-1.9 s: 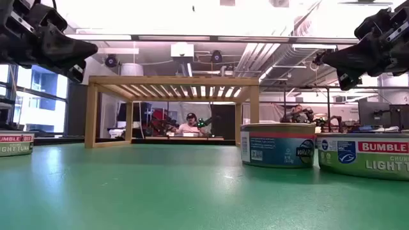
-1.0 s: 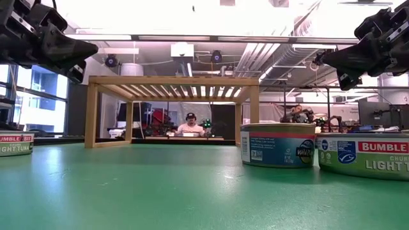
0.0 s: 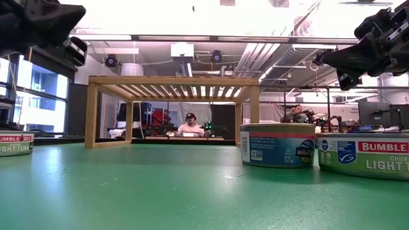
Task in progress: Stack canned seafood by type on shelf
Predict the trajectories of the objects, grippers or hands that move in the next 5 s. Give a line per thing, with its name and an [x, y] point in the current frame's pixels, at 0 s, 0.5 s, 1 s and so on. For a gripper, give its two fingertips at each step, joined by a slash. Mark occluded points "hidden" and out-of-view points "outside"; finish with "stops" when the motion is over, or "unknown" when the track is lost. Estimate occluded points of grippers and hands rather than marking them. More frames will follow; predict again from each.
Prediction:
blue Wild Planet can: [278, 146] [278, 146] [278, 146] [278, 146] [277, 146] [254, 145] [222, 144] [225, 144] [242, 144] [257, 145] [259, 145]
robot's left gripper: [85, 10]/[85, 10] [119, 37]/[119, 37] [196, 65]/[198, 61] [246, 113]/[242, 108] [268, 122]/[267, 121] [248, 137]/[246, 142] [186, 108]/[186, 108] [180, 149]/[187, 153] [219, 138]/[226, 138] [244, 110]/[255, 103] [261, 106]/[270, 96]

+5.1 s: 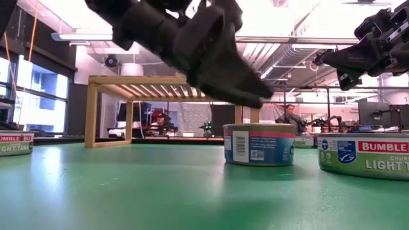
blue Wild Planet can: [259, 145] [243, 145] [196, 144] [162, 142] [173, 142] [192, 143] [210, 143] [221, 143] [222, 143] [219, 143] [202, 143]
robot's left gripper: [260, 115]/[268, 108] [246, 140]/[253, 142] [186, 129]/[184, 128] [124, 130]/[120, 134] [160, 143]/[169, 147] [191, 124]/[207, 125] [198, 136]/[211, 137] [195, 132]/[209, 133] [219, 107]/[235, 103] [226, 130]/[238, 130] [188, 141]/[195, 151]

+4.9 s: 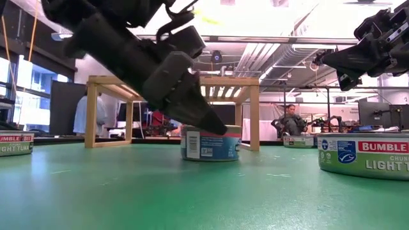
blue Wild Planet can: [210, 143] [169, 142] [171, 142] [185, 143] [206, 143] [208, 143] [208, 143] [210, 143] [212, 140] [216, 137] [216, 141]
robot's left gripper: [199, 143]/[208, 151] [163, 105]/[170, 107] [140, 129]/[149, 129] [172, 150]/[182, 153] [190, 142]/[201, 142] [189, 142]/[201, 143] [190, 141]/[201, 144] [193, 140]/[201, 146] [198, 141]/[208, 144] [205, 138]/[216, 142] [204, 148]/[213, 152]
robot's right gripper: [323, 61]/[323, 61] [323, 61]/[323, 61] [323, 62]/[323, 62] [323, 62]/[323, 62] [323, 62]/[323, 62] [320, 67]/[320, 67] [305, 97]/[305, 98] [264, 133]/[264, 133] [231, 159]/[231, 159] stops

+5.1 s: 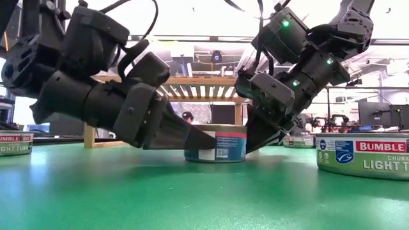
blue Wild Planet can: [215, 143] [235, 144] [233, 143] [232, 143] [237, 143] [243, 143] [243, 143] [242, 143] [240, 143] [239, 143] [242, 140]
robot's left gripper: [203, 151]/[211, 154] [225, 146]/[236, 152] [218, 146]/[232, 155] [218, 145]/[233, 152] [222, 150]/[237, 152] [218, 146]/[234, 151] [221, 147]/[235, 155] [216, 145]/[227, 152] [224, 151]/[237, 159] [228, 158]/[238, 163] [239, 156]/[255, 161]
robot's right gripper: [231, 159]/[231, 159] [231, 159]/[231, 159] [250, 153]/[250, 153] [242, 146]/[242, 146] [236, 151]/[236, 151] [275, 152]/[275, 152] [276, 147]/[276, 147] [270, 143]/[270, 143] [253, 146]/[253, 147] [249, 150]/[250, 150] [248, 150]/[248, 150]

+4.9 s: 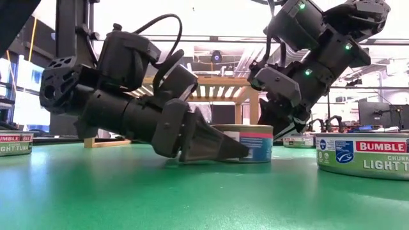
blue Wild Planet can: [240, 144] [247, 126] [207, 70] [161, 29] [149, 47] [137, 66] [129, 75] [128, 75] [129, 75] [137, 77] [139, 77]
robot's left gripper: [235, 158]/[247, 163] [245, 145]/[268, 148] [196, 50]/[223, 40] [140, 49]/[160, 48] [129, 74]/[148, 78] [131, 86]/[152, 87] [130, 85]/[151, 85] [128, 87]/[147, 87] [129, 87]/[147, 88] [133, 89]/[152, 85] [133, 87]/[152, 83]
robot's right gripper: [248, 150]/[248, 150] [252, 144]/[252, 144] [292, 111]/[292, 111] [293, 105]/[293, 105] [293, 104]/[293, 105] [293, 105]/[293, 105] [293, 105]/[293, 105] [284, 99]/[284, 99] [260, 93]/[260, 93] stops

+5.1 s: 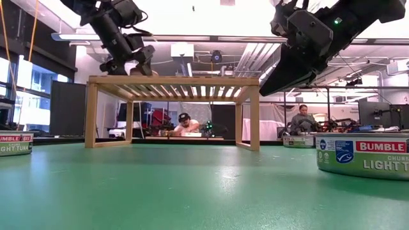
blue Wild Planet can: [139, 77] [135, 77] [140, 77] [144, 77] [147, 77] [148, 76] [148, 76] [148, 76] [145, 77] [139, 80] [136, 81]
robot's left gripper: [133, 85]/[152, 82] [129, 85]/[147, 83] [131, 84]/[148, 83] [142, 77]/[156, 76] [142, 74]/[156, 72] [122, 56]/[137, 53] [145, 55]/[158, 48] [146, 67]/[155, 65] [150, 76]/[151, 76] [139, 80]/[139, 80] [144, 83]/[144, 83]
robot's right gripper: [261, 94]/[261, 94] [249, 84]/[249, 84] [177, 34]/[177, 34] [157, 66]/[157, 66] [159, 78]/[159, 78] [152, 70]/[152, 70] [185, 40]/[185, 40] [235, 36]/[235, 36] [242, 40]/[242, 40] [242, 41]/[242, 41] [244, 45]/[244, 45]

